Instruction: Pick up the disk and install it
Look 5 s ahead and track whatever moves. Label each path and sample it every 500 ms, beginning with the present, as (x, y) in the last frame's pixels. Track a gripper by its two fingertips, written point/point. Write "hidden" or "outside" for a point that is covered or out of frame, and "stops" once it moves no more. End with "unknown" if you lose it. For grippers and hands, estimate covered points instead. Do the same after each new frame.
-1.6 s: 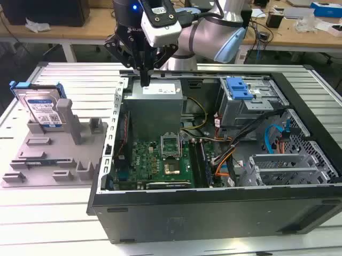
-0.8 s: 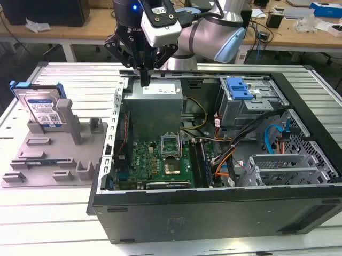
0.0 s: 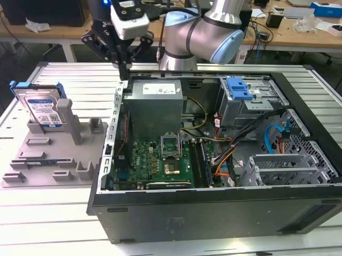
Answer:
gripper: (131, 77)/(131, 77) (120, 75)/(120, 75) (105, 73)/(105, 73) (88, 72)/(88, 72) (74, 70)/(74, 70) (62, 69)/(61, 69) (54, 68)/(54, 68) stops

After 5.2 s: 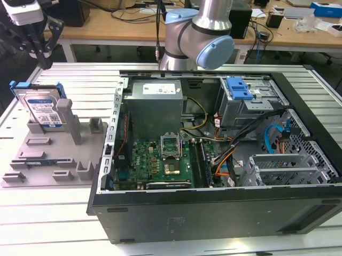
gripper: (53, 68)/(53, 68) (53, 68)/(53, 68) (57, 67)/(47, 69) (60, 65)/(42, 70) (60, 65)/(42, 70) (59, 65)/(42, 71) (58, 65)/(42, 72) (57, 65)/(42, 73) (56, 65)/(42, 74) (54, 66)/(42, 75) (53, 66)/(43, 76)

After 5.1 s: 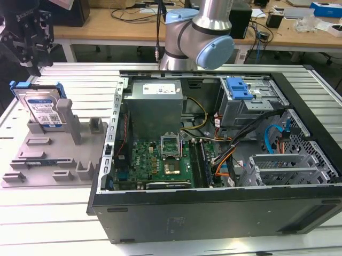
gripper: (53, 66)/(43, 76) (52, 67)/(44, 76) (51, 67)/(44, 76) (51, 67)/(44, 76) (53, 66)/(47, 75) (47, 66)/(41, 75) (42, 66)/(35, 75) (40, 66)/(35, 75) (34, 66)/(28, 75) (28, 67)/(23, 76) (27, 68)/(21, 77)

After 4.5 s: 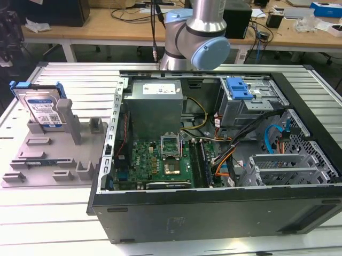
gripper: (28, 67)/(23, 76) (27, 68)/(21, 77) (27, 68)/(21, 77) (29, 68)/(23, 78) (28, 69)/(23, 78) (28, 71)/(23, 80) (29, 72)/(23, 81) (29, 72)/(23, 81) (29, 74)/(24, 83) (29, 76)/(24, 85) (30, 78)/(25, 87)

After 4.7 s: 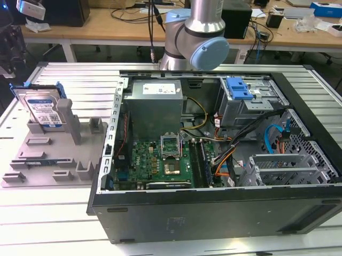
gripper: (30, 77)/(25, 86) (31, 78)/(26, 87) (31, 79)/(26, 88) (32, 80)/(27, 89) (32, 81)/(27, 90) (33, 82)/(28, 91) (34, 83)/(29, 93) (34, 84)/(29, 94) (35, 85)/(30, 95) stops

